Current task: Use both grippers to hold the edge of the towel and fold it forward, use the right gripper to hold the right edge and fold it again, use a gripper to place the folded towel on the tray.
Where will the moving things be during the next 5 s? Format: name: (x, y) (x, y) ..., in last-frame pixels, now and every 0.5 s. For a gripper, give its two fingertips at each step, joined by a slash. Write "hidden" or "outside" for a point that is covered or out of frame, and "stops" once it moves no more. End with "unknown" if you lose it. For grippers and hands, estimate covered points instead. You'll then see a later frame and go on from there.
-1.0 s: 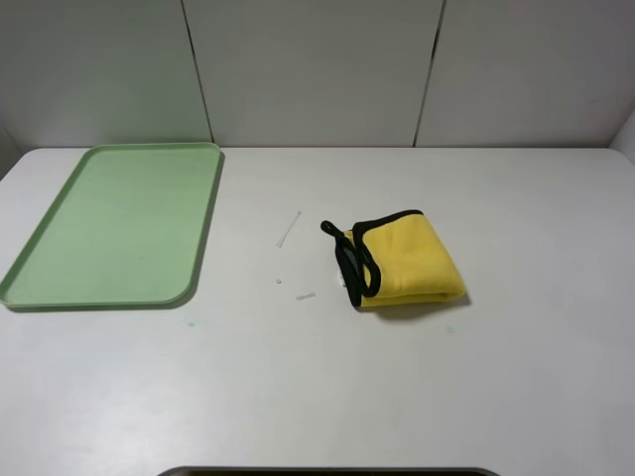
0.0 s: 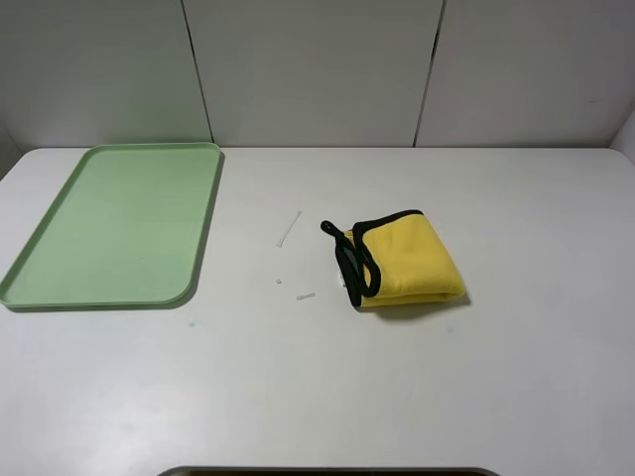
yellow towel with black trim: (400, 260) (400, 260) (400, 260) (400, 260) (400, 260) (400, 260) (401, 260) (403, 262) (402, 262) (371, 274) (303, 255)
left gripper: outside outside (101, 191)/(193, 204) (229, 217)/(309, 231) (297, 243)/(373, 254) (316, 258)/(388, 267) (334, 268)/(387, 274) (356, 273)/(374, 276) (359, 270)/(371, 271) (333, 268)/(344, 270) (269, 241)/(282, 243)

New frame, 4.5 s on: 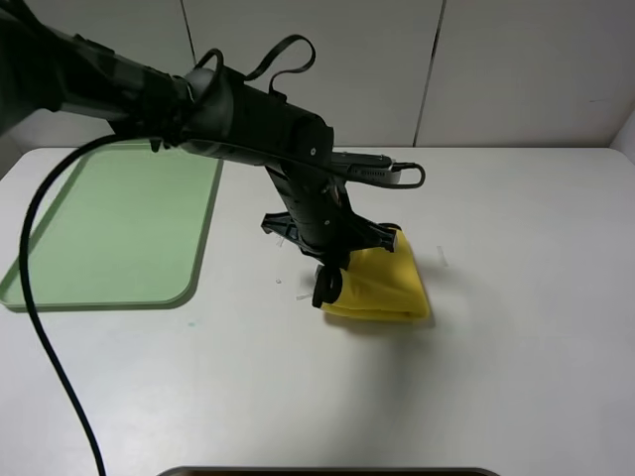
yellow towel with black trim: (370, 275) (300, 254) (230, 233) (168, 219) (120, 232) (106, 235) stops
left gripper: (331, 268)/(343, 270) (267, 240)/(279, 242) (202, 212)/(216, 214) (137, 202)/(151, 204) (88, 218)/(104, 222) (59, 216)/(109, 224) (22, 195)/(97, 205) outside outside outside outside

